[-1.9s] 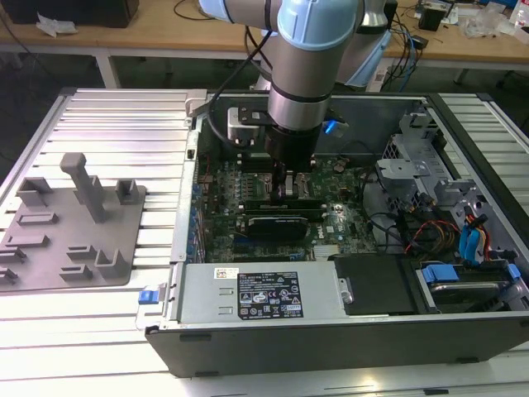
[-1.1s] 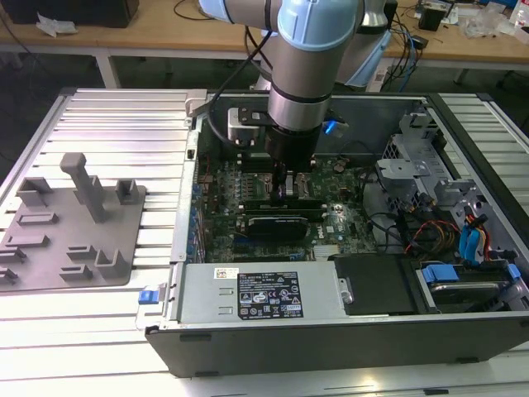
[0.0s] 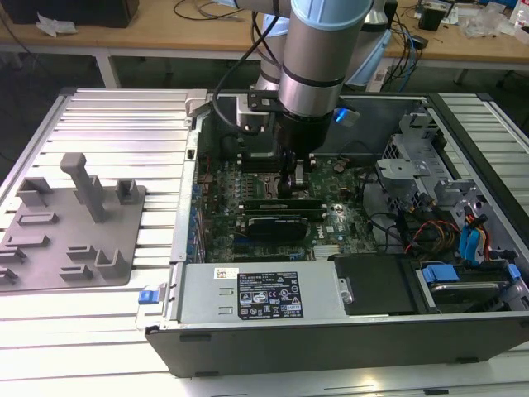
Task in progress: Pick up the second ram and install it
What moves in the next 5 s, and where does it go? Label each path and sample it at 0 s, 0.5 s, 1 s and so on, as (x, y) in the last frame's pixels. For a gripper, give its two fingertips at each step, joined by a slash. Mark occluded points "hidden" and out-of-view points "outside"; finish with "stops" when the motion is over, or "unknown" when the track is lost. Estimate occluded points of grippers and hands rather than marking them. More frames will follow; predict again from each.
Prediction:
gripper: (281, 202)/(282, 205) (281, 203)/(281, 203) (281, 203)/(281, 203) (282, 203)/(282, 203) (282, 203)/(282, 203) (287, 203)/(287, 203) (303, 203)/(303, 203) (312, 205)/(312, 205) (313, 207)/(313, 207) (312, 209)/(312, 209) (314, 203)/(314, 203)

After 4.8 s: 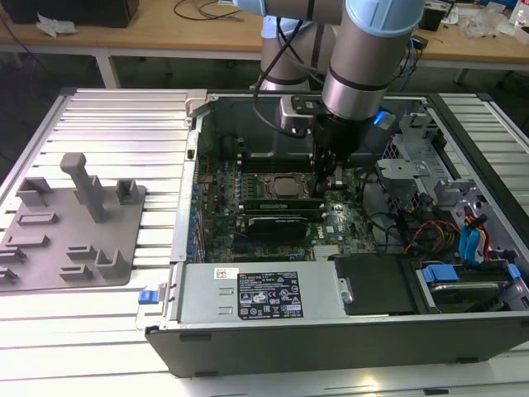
gripper: (313, 205)/(313, 205) (314, 203)/(314, 203) (307, 203)/(307, 203) (290, 204)/(290, 204) (275, 204)/(275, 204) (263, 205)/(263, 205) (262, 207)/(262, 207) (262, 209)/(262, 209) (262, 209)/(262, 209) (262, 206)/(262, 206) (265, 202)/(265, 202)

